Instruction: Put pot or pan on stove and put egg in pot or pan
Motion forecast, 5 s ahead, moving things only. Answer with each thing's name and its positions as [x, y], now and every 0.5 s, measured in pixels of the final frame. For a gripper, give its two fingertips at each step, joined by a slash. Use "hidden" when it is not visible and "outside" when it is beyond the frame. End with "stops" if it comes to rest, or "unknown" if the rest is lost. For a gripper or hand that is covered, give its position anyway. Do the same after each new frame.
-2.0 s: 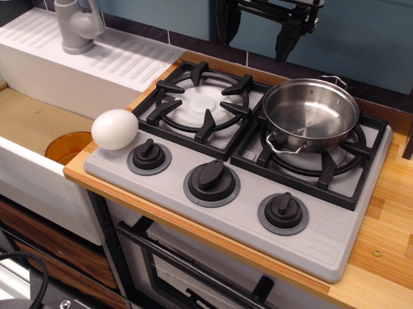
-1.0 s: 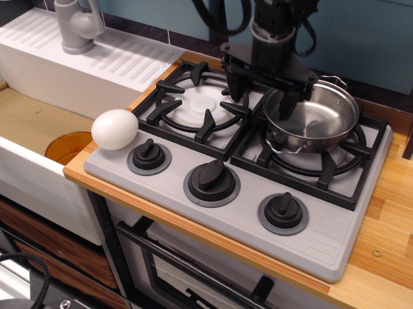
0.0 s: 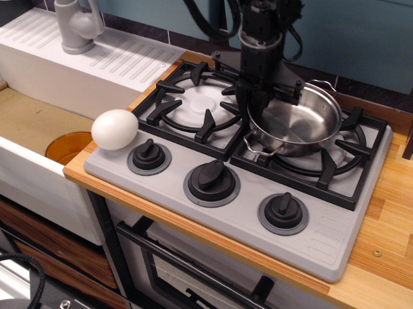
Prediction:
silver metal pot: [294, 120] [293, 109] [280, 85] [241, 61] [203, 37] [194, 58] [185, 79] [189, 74] [180, 77] stops
black robot gripper: [243, 113]/[254, 118] [242, 98]/[254, 102] [230, 70]/[242, 73] [196, 50]/[206, 54] [162, 31]/[171, 34] [155, 42]/[174, 50] [148, 52]/[177, 66] [159, 45]/[196, 60] [155, 6]/[199, 21] outside outside

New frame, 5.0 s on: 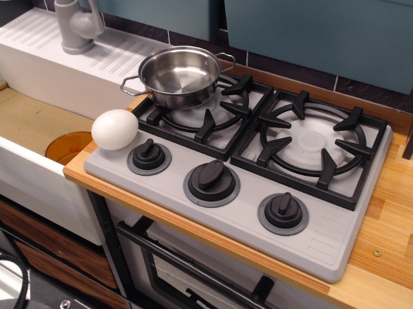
white egg: [115, 129] [115, 129] [115, 129] [115, 129] [115, 129] [116, 130] [123, 132] [116, 128] [114, 120] [83, 66] [117, 56]
black robot gripper: outside [145, 18]/[185, 43] [118, 54]/[153, 85] [99, 73]/[135, 104] [92, 88]/[127, 118] [94, 110]/[127, 138] [95, 131]/[129, 158] [90, 132]/[123, 155] [87, 124]/[120, 145] [56, 69]/[93, 92] [91, 61]/[128, 81]

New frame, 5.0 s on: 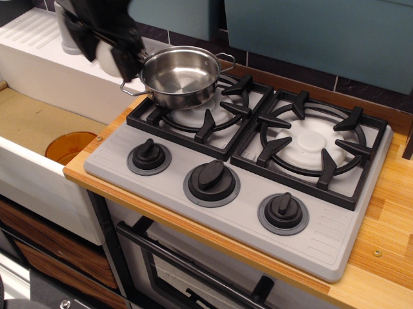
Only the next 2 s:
white egg: [117, 56] [147, 47] [165, 52] [181, 73] [174, 71]
black robot gripper: [91, 61]/[128, 81] [123, 53]/[155, 70] [140, 52]/[172, 69] [134, 47]/[169, 65] [125, 21]/[164, 40]

